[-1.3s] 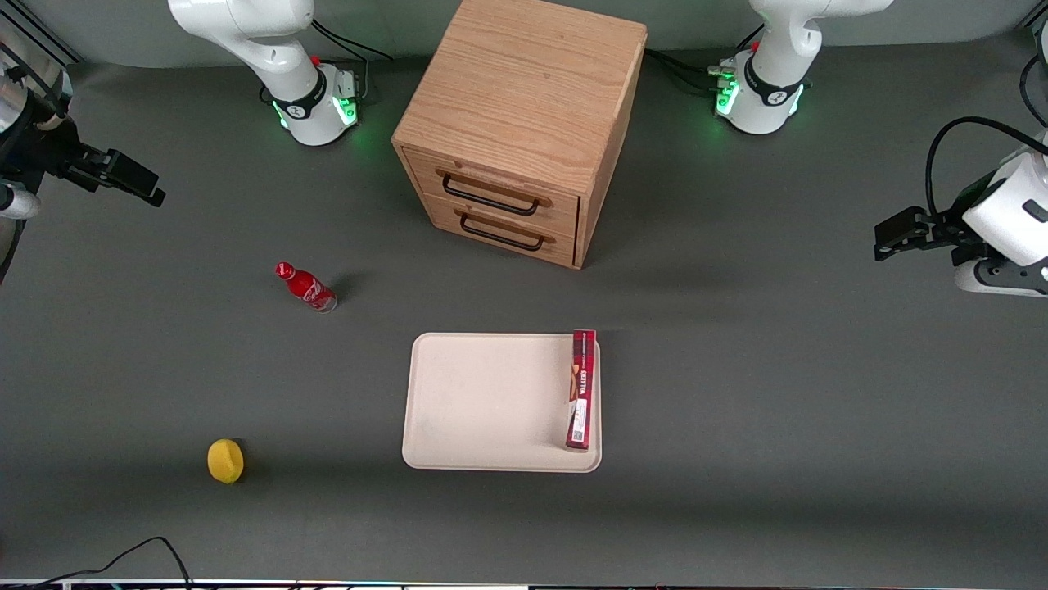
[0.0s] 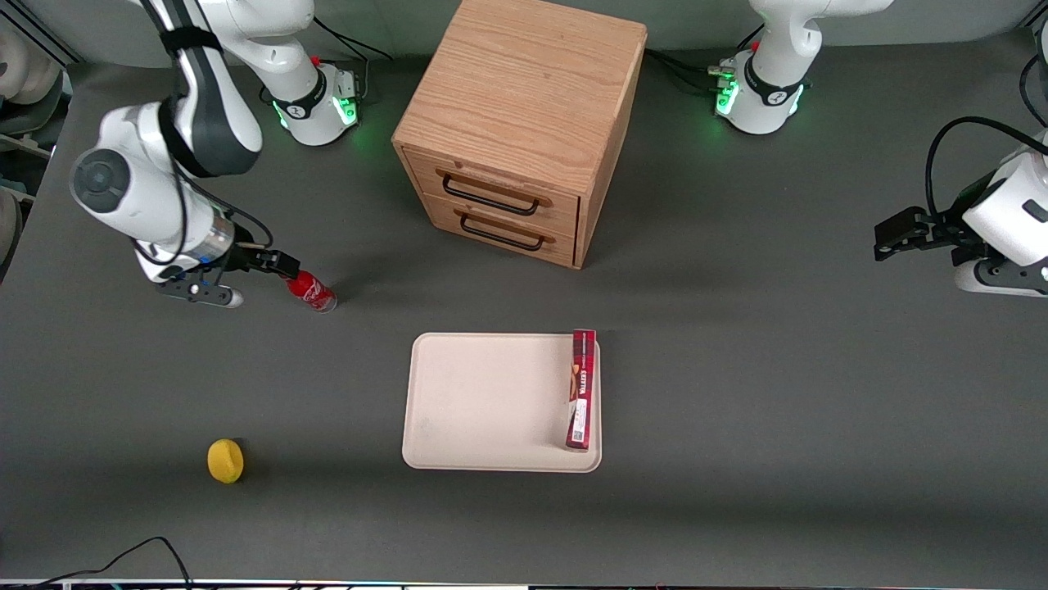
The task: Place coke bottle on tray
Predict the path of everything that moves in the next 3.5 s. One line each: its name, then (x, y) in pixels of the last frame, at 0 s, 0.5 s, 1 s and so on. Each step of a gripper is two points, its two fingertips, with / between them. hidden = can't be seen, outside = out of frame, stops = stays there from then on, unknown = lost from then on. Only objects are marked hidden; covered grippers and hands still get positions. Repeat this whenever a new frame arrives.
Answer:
red coke bottle: (308, 288) (308, 288) (298, 284) (331, 321) (373, 366) (414, 412) (422, 433) (422, 433)
left gripper: (293, 277)/(298, 264) (299, 279)/(304, 267) (289, 273)/(294, 262) (322, 316)/(328, 303) (364, 370)/(372, 355) (403, 424)/(413, 407) (406, 440)/(416, 424) (352, 379)/(362, 364)

